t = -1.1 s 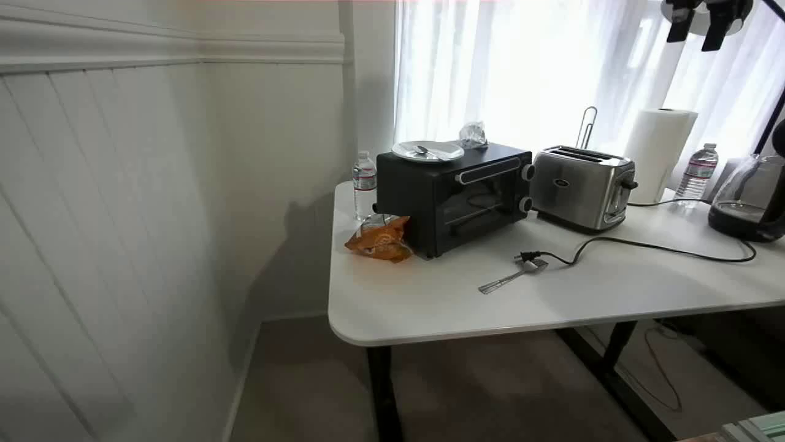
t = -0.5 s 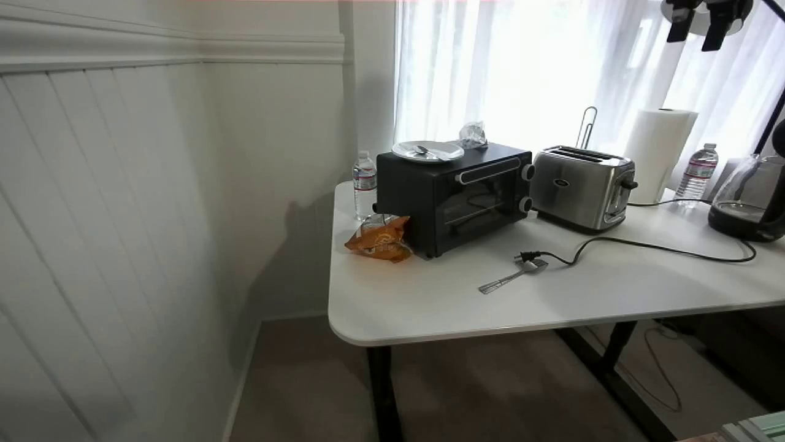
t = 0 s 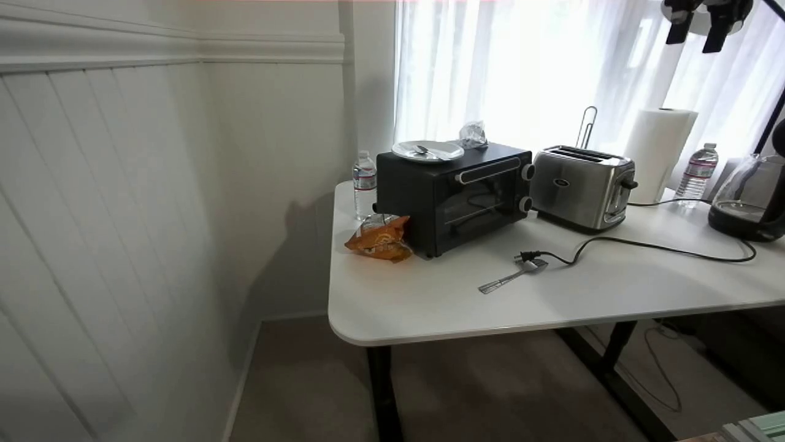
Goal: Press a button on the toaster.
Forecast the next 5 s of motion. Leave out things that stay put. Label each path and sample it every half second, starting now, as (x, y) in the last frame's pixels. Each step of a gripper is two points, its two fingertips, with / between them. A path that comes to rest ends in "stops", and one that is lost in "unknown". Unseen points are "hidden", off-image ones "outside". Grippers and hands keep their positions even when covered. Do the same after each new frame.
gripper: (712, 52)/(677, 45) (703, 101)/(660, 86) (678, 140)/(642, 115) (684, 173)/(651, 146) (679, 187)/(647, 159) (673, 191)/(643, 162) (647, 196)/(634, 178) (632, 197)/(631, 196) (627, 200)/(626, 200) stops

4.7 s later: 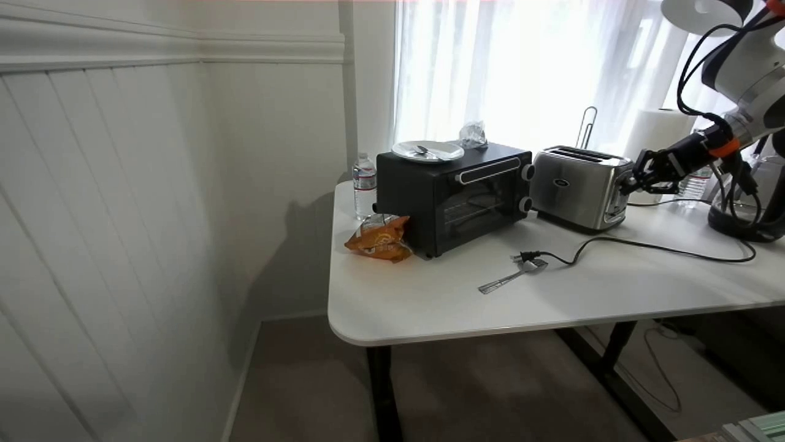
gripper: (623, 196)/(623, 195) (624, 200)/(623, 199) (623, 199)/(622, 198) (622, 199)/(621, 198) (620, 199)/(620, 199) (619, 199)/(618, 198) (618, 198)/(617, 198) (613, 198)/(613, 197) (614, 198)/(613, 197) (626, 198)/(625, 197) (635, 184)/(634, 182)

